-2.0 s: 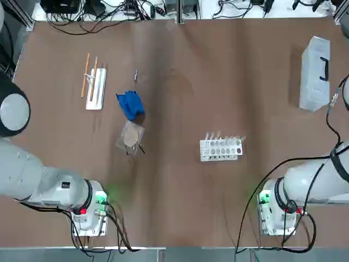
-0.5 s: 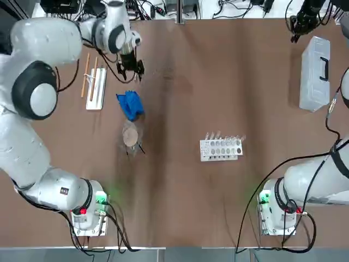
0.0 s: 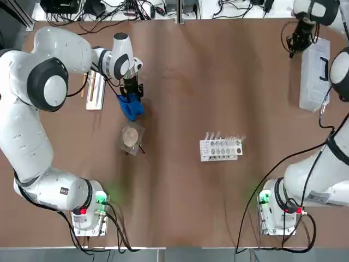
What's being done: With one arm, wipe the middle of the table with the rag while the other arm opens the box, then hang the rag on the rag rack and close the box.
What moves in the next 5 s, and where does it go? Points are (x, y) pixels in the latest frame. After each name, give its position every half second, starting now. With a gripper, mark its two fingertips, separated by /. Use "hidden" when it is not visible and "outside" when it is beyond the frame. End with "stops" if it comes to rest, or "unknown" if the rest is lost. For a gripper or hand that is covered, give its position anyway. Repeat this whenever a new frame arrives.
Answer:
blue rag: (131, 105) (131, 104) (127, 86) (127, 81) (130, 78) (140, 78) (152, 78) (165, 81) (165, 82) (155, 82) (143, 84)
clear plastic box with black handle: (315, 74) (315, 74) (315, 74) (315, 74) (315, 74) (315, 74) (315, 74) (316, 74) (318, 74) (321, 74) (326, 74)
left gripper: (127, 100)/(140, 100) (130, 96)/(134, 96) (125, 71)/(129, 71) (128, 68)/(131, 67) (134, 67)/(137, 67) (145, 69)/(148, 69) (157, 71)/(160, 71) (170, 75)/(173, 76) (168, 74)/(171, 75) (152, 72)/(155, 72) (140, 75)/(143, 75)
right gripper: (290, 57)/(292, 58) (294, 67)/(297, 68) (298, 70)/(301, 70) (301, 71)/(304, 71) (305, 71)/(307, 72) (307, 71)/(309, 72) (308, 71)/(310, 72) (311, 69)/(314, 70) (321, 67)/(324, 68) (333, 70)/(335, 70) (342, 77)/(345, 77)

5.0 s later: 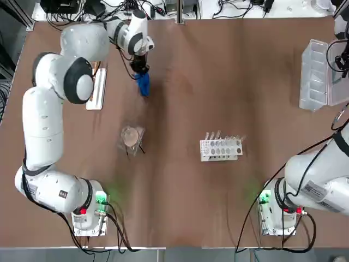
blue rag: (143, 84) (132, 87) (121, 77) (100, 69) (80, 62) (82, 71) (88, 73) stops
left gripper: (140, 75)/(143, 75) (128, 78)/(131, 77) (118, 62)/(122, 62) (97, 54)/(100, 53) (75, 45)/(78, 44) (79, 55)/(82, 55) (87, 58)/(91, 58) (83, 60)/(92, 59) (81, 60)/(93, 59) (78, 58)/(97, 58) (79, 35)/(98, 36)
right gripper: (342, 77)/(345, 77) (346, 79)/(348, 79) (330, 65)/(333, 65) (316, 40)/(326, 41) (302, 14)/(320, 17) (297, 3)/(317, 4) (296, 4)/(318, 5) (297, 8)/(319, 8) stops

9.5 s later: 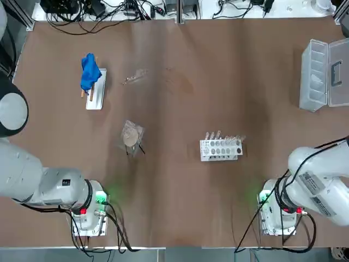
clear plastic box with black handle: (327, 74) (327, 74) (326, 73) (322, 73) (316, 73) stops
right gripper: outside outside outside outside (324, 54)/(325, 57) (319, 52)/(321, 55) (320, 42)/(321, 45) (320, 32)/(322, 35) (317, 17)/(321, 19) (305, 6)/(316, 8) outside

